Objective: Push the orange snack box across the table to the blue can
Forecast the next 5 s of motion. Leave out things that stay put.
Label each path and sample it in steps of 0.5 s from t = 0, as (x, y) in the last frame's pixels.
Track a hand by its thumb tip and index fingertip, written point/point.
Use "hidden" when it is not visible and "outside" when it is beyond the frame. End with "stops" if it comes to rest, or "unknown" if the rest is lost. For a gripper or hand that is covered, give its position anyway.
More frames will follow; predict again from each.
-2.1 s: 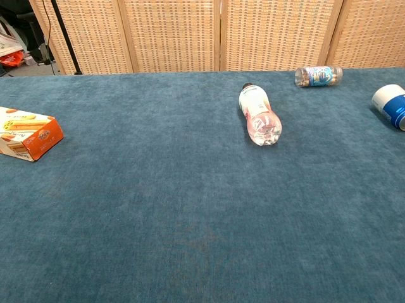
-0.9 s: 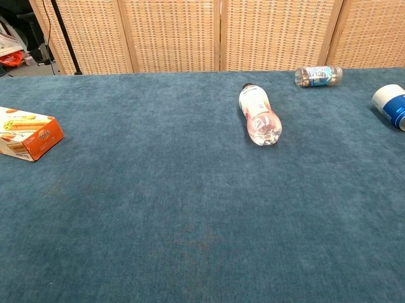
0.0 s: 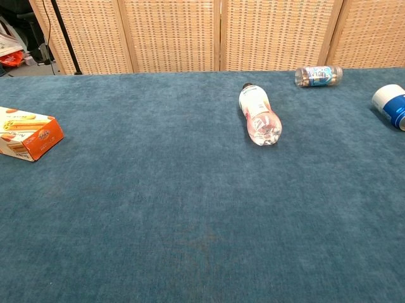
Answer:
orange snack box: (10, 133) (10, 133) (15, 133) (41, 133) (79, 139) (139, 151) (207, 164) (281, 176) (318, 181) (325, 182) (325, 182)
left robot hand: outside outside outside (0, 114)/(8, 100) (22, 119)/(52, 103) (74, 130)/(107, 111) (135, 146)/(167, 122) (202, 165)/(228, 137) (219, 147)/(242, 121) (188, 99)/(215, 79) (76, 95)/(91, 18)

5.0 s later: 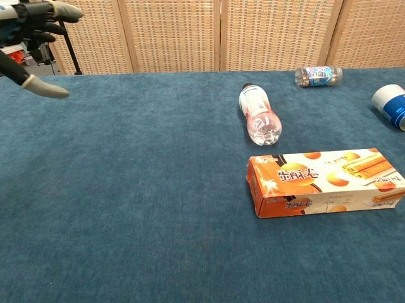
orange snack box: (325, 182) (325, 182) (325, 182) (325, 182) (325, 182) (325, 182) (345, 181) (383, 178) (401, 173) (404, 170) (404, 170)
right robot hand: outside outside (355, 205)/(273, 113) (305, 208)/(224, 152) (261, 203)/(193, 186) (253, 198)/(206, 192) (284, 190)/(253, 183) (337, 174)/(307, 167) (375, 148)/(347, 144) (393, 143)/(360, 122) (404, 156)/(358, 104)

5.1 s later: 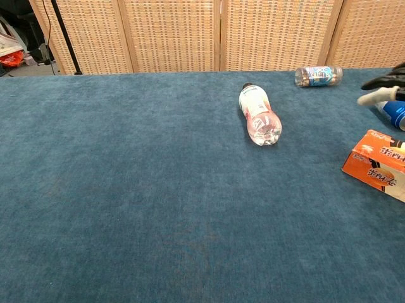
orange snack box: (404, 170) (404, 170) (403, 170) (394, 163) (382, 154) (369, 144) (358, 136) (356, 133) (356, 133) (354, 129) (345, 116)
right robot hand: (404, 158)/(358, 102) outside outside outside (404, 197)/(397, 127) (404, 179)/(379, 109) (399, 156)/(356, 88) (380, 129)/(345, 65) (403, 157)/(373, 91) (396, 160)/(359, 97) (375, 138)/(344, 79)

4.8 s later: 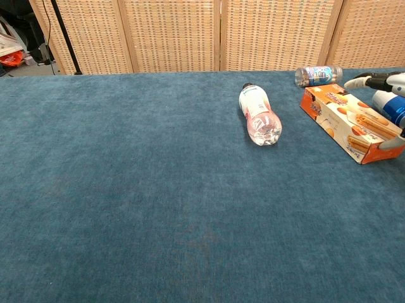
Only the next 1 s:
orange snack box: (349, 122) (337, 105) (337, 105)
right robot hand: (379, 147)/(344, 86) (366, 120)/(344, 65) outside

